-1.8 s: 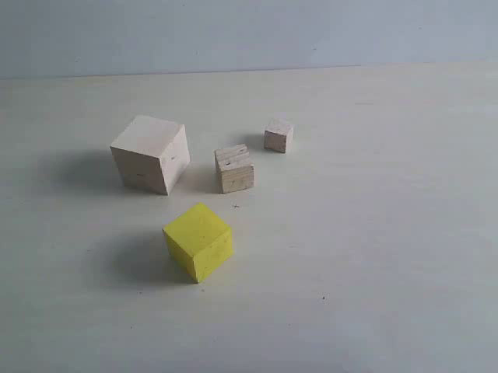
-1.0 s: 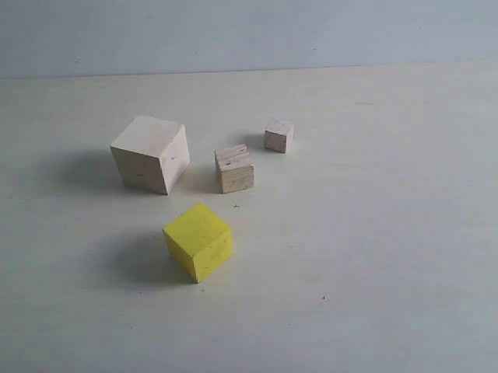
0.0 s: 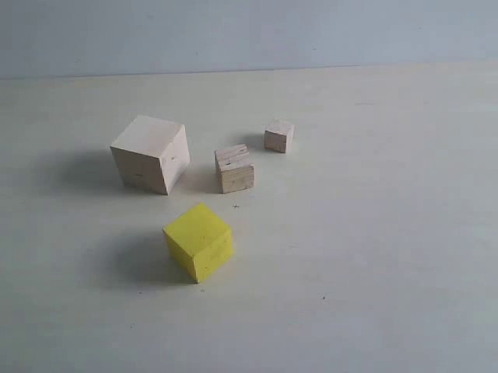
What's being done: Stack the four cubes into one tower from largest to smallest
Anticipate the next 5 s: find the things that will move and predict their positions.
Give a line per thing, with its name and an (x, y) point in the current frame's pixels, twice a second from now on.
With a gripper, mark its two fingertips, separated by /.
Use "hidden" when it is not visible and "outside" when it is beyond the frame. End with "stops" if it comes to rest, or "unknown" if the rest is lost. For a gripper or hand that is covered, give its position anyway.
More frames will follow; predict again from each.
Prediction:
yellow cube: (198, 242) (198, 242) (198, 242) (198, 242) (198, 242) (199, 241) (203, 239) (194, 175) (171, 117) (155, 105) (149, 112)
robot's left gripper: outside outside (45, 104)/(46, 104) (46, 115)/(46, 115) (32, 155)/(33, 155) (23, 173)/(24, 173) (21, 172)/(22, 172) (21, 172)/(22, 172) (10, 194)/(11, 194) (9, 202)/(10, 203) (9, 202)/(10, 203)
robot's right gripper: outside outside (355, 188)/(356, 188) (319, 156)/(319, 156) (200, 163)/(226, 147) (174, 242)/(219, 207) (174, 255)/(221, 219) (186, 204)/(223, 172) (165, 118)/(189, 81) (142, 114)/(162, 79) (142, 129)/(162, 95)

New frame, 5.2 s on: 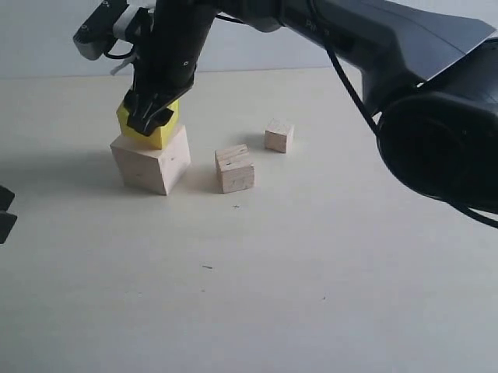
robot's left gripper: (9, 203)/(10, 203) (9, 203)/(10, 203) (9, 203)/(9, 203) (9, 203)/(9, 203) (10, 200)/(11, 200) (11, 198)/(12, 199) (11, 200)/(12, 200) (10, 200)/(11, 201) (11, 200)/(11, 200) (7, 179)/(8, 180) outside
robot's right gripper: (141, 134)/(161, 101) (137, 134)/(159, 102) (132, 130)/(157, 100) (131, 135)/(165, 101) (137, 125)/(176, 93) (129, 134)/(171, 105) (129, 135)/(172, 109) (128, 134)/(172, 109) (127, 134)/(172, 109) (138, 65)/(173, 49) (163, 29)/(164, 29)

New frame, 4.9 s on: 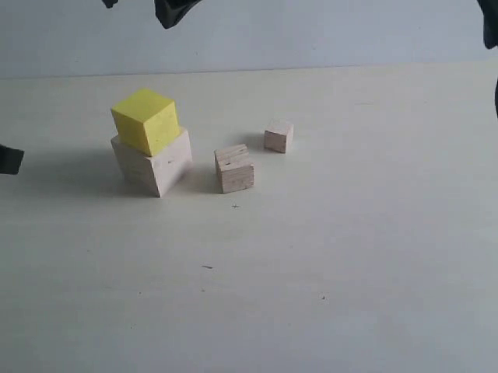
yellow cube: (145, 122) (145, 122) (145, 122) (145, 122) (149, 124) (161, 127) (172, 131) (197, 134) (205, 134) stops
large wooden cube: (153, 156) (153, 156) (153, 156) (153, 156) (156, 158) (163, 162) (171, 166) (194, 169) (201, 169) stops
medium wooden cube: (234, 169) (234, 169) (234, 169) (234, 169) (234, 169) (234, 169) (234, 169) (244, 171) (247, 172) stops
robot's left gripper: outside (40, 128)/(41, 128) (83, 111)/(83, 111) (128, 110)/(128, 110) (135, 135)/(136, 134) (133, 139)/(133, 139) (145, 148)/(145, 147) (166, 156)/(166, 156) (173, 164)/(174, 164) (172, 152)/(172, 152) (130, 51)/(130, 51)
robot's right gripper: (163, 25)/(163, 25) (224, 124)/(225, 124) (245, 182)/(246, 182) (254, 159)/(254, 159) (269, 137)/(269, 137) (289, 118)/(289, 118) (296, 106)/(297, 106) (302, 104)/(302, 104) (303, 105)/(303, 105) (334, 100)/(334, 99) (333, 160)/(333, 160)

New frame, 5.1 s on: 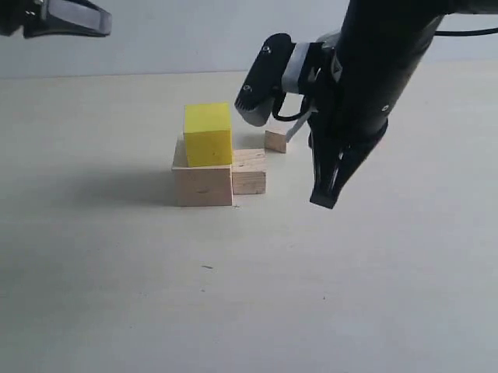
robot's left gripper: (113, 26)/(114, 26) (76, 85)/(77, 85) (101, 134)/(102, 133) (133, 162)/(133, 161) (144, 159)/(144, 159) (145, 152)/(145, 152) stops
robot's right gripper: (327, 169)/(327, 168) (303, 132)/(303, 132) (274, 124)/(275, 124) (246, 123)/(246, 123) (243, 128)/(243, 128) (233, 137)/(233, 137) (231, 135)/(231, 135) (227, 136)/(227, 136) (225, 130)/(225, 130) (223, 127)/(224, 127) (243, 110)/(243, 111)

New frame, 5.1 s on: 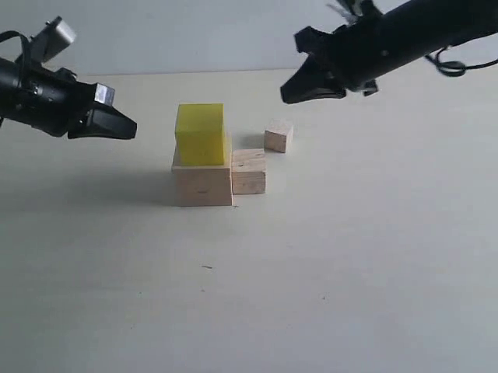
medium wooden cube: (248, 172) (248, 172) (248, 172) (248, 172) (248, 172) (248, 172) (249, 172) (279, 175) (317, 180) (320, 184) (316, 153)
robot's left gripper: (137, 132)/(137, 131) (107, 101)/(108, 101) (68, 80)/(68, 80) (68, 92)/(68, 92) (65, 90)/(65, 90) (65, 91)/(65, 91) (64, 93)/(65, 93) (64, 93)/(65, 93) (63, 92)/(63, 92) stops
robot's right gripper: (281, 100)/(281, 100) (305, 141)/(309, 132) (279, 151)/(287, 124) (261, 168)/(262, 133) (261, 177)/(263, 143) (249, 182)/(257, 145) (248, 183)/(257, 152) (276, 192)/(278, 164) (325, 194)/(327, 167) (325, 196)/(330, 171) (328, 165)/(336, 138)

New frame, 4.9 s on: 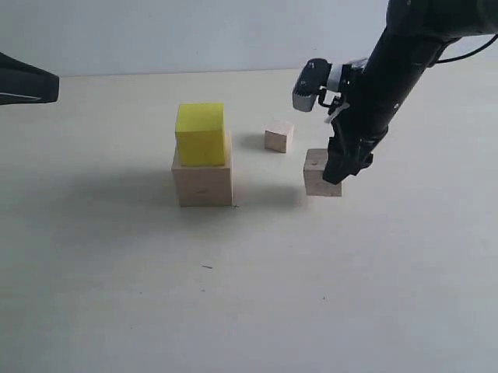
medium wooden cube: (322, 173) (293, 74) (239, 64) (206, 72) (199, 86) (198, 89) (198, 94) (198, 98) (198, 98) (198, 98) (199, 103)
robot's left gripper: (62, 89)/(62, 89) (65, 93)/(65, 93) (71, 101)/(71, 101) stops
robot's right gripper: (328, 183)/(335, 157) (307, 71)/(325, 47) (243, 74)/(247, 40) (211, 84)/(212, 52) (207, 100)/(209, 70) (206, 100)/(208, 70) (206, 105)/(209, 76) (205, 108)/(209, 79) stops

